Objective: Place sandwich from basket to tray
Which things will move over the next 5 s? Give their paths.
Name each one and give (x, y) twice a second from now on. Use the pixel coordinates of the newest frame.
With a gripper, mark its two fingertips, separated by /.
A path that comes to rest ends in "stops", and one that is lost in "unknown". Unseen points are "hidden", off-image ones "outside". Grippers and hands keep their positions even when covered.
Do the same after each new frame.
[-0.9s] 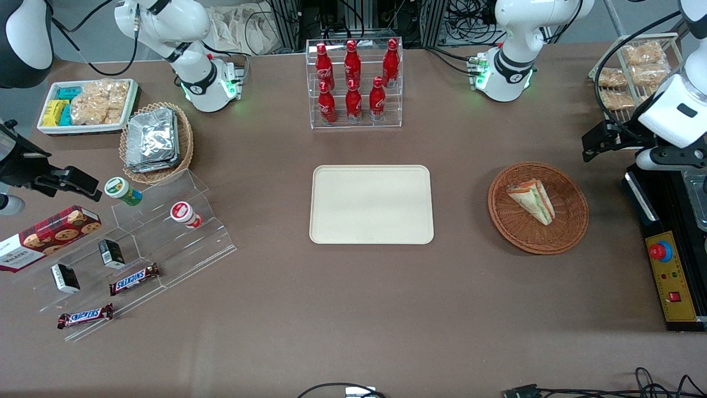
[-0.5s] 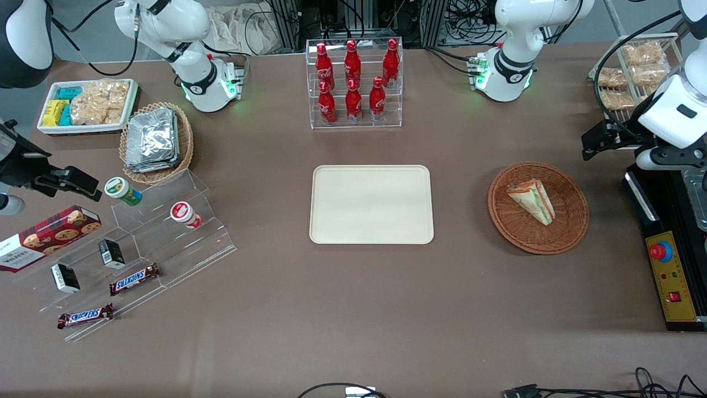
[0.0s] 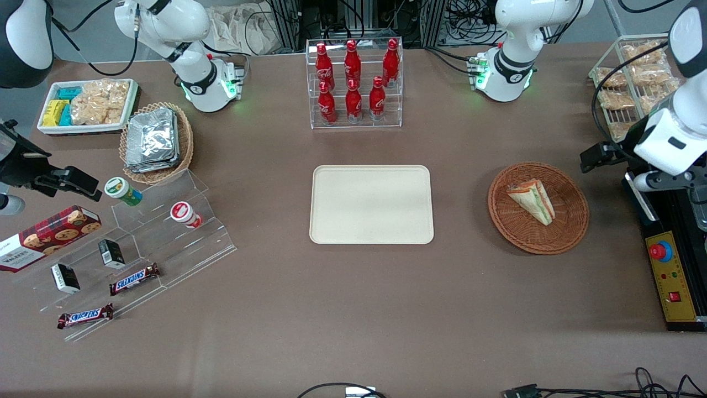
wrapped triangular sandwich: (534, 201) (534, 201) (534, 201) (534, 201) (534, 201) (534, 201) (534, 202) (547, 200) (558, 197) (534, 194) (499, 193)
gripper: (585, 169)/(628, 165) (570, 183)/(605, 173) (553, 186)/(584, 176) (541, 190)/(569, 179) (530, 193)/(556, 181) (523, 197)/(547, 186) (527, 196)/(538, 191) (541, 194)/(547, 192) (561, 184)/(566, 184) (536, 181)/(542, 182) (491, 171)/(497, 172)

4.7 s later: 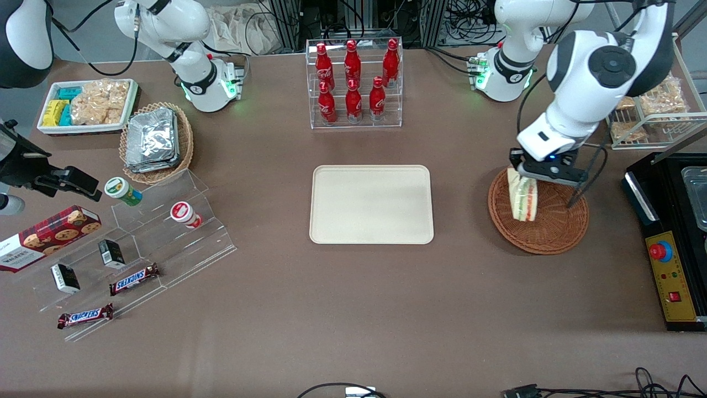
wrapped triangular sandwich: (523, 193) (488, 193) (452, 193) (417, 192) (410, 193) stops
gripper: (521, 178)/(527, 179) (477, 168)/(483, 169) (438, 169)/(444, 170) (415, 173)/(420, 175) (410, 178)/(415, 179) (405, 180)/(409, 181) (402, 186)/(409, 187) (393, 190)/(420, 193) (422, 206)/(455, 202) (474, 223)/(510, 212) (517, 220)/(555, 208)

